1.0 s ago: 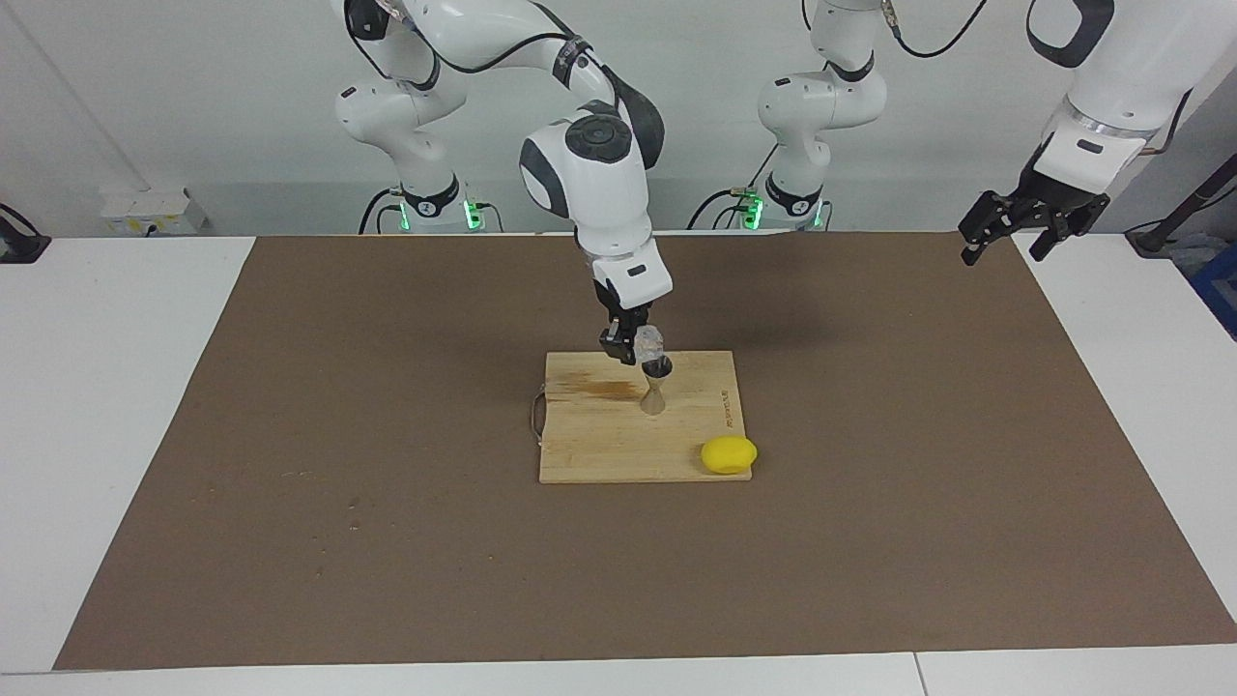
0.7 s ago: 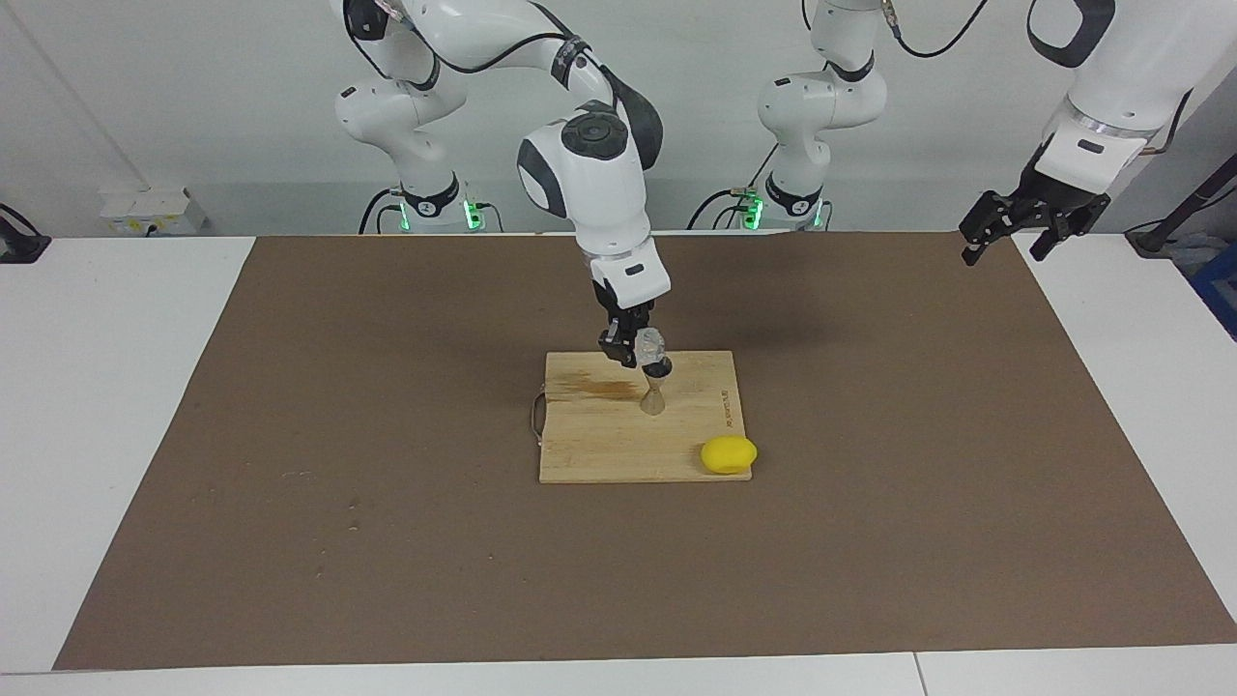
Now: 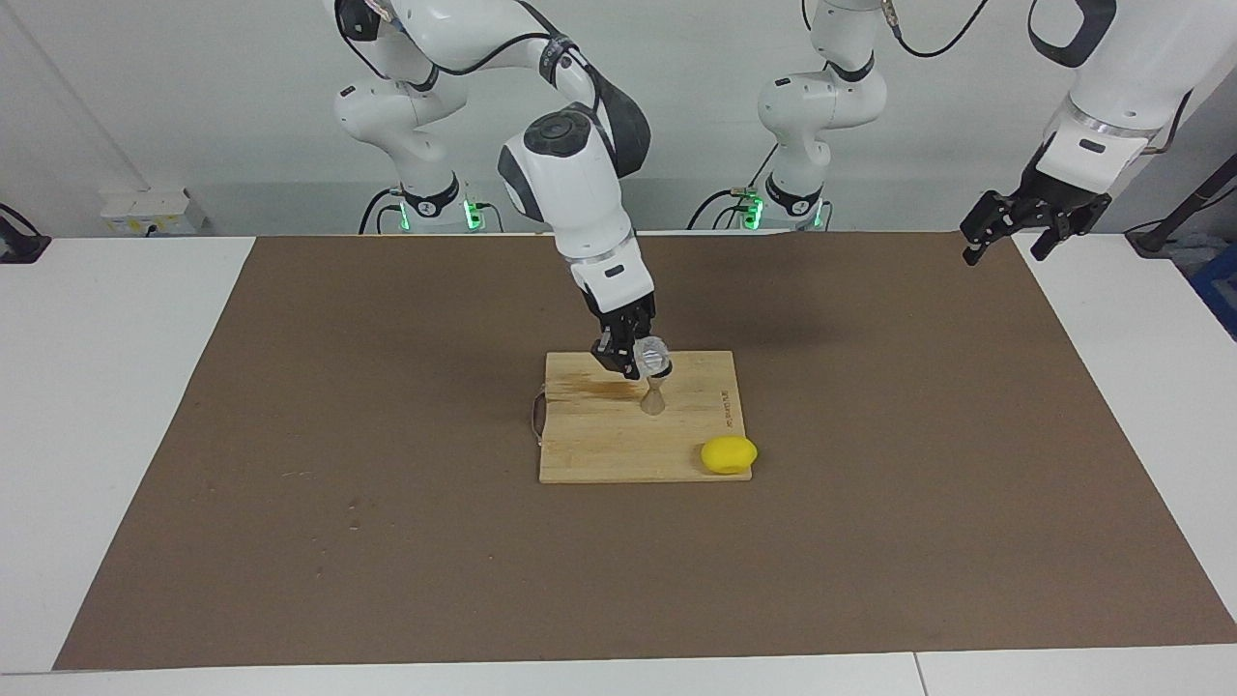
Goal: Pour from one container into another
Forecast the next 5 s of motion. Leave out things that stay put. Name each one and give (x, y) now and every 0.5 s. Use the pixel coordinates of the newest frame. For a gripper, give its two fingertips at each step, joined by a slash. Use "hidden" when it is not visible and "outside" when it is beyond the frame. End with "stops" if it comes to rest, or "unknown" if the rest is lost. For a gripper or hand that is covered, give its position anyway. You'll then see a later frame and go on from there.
small clear glass: (651, 356) (591, 377) (492, 399) (413, 397) (366, 389) (352, 385) (345, 393) (342, 398) stops
robot's right gripper: (634, 377)/(647, 352) (578, 399)/(592, 371) (481, 424)/(497, 394) (403, 421)/(418, 390) (361, 409)/(373, 380) (354, 405)/(364, 378) (344, 413)/(354, 387) (345, 418)/(355, 393) (342, 419)/(352, 394) (341, 423)/(353, 393) (323, 421)/(342, 375)

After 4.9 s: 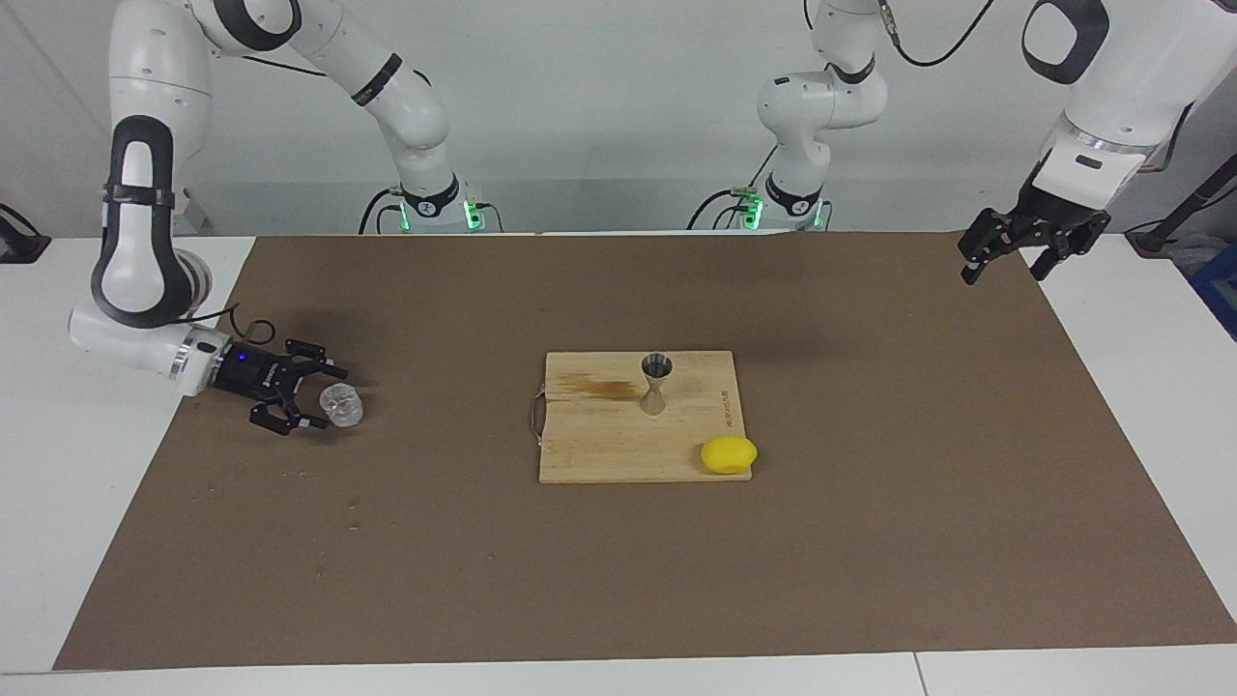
robot's right gripper: (329, 425)/(347, 379) (287, 395)/(316, 345) (289, 393)/(336, 344) (314, 393)/(371, 353) (346, 379)/(409, 353) (330, 345)/(396, 333) (259, 271)/(327, 268) (226, 240)/(297, 240) (242, 241)/(315, 243) (267, 238)/(338, 241) (262, 238)/(333, 241)

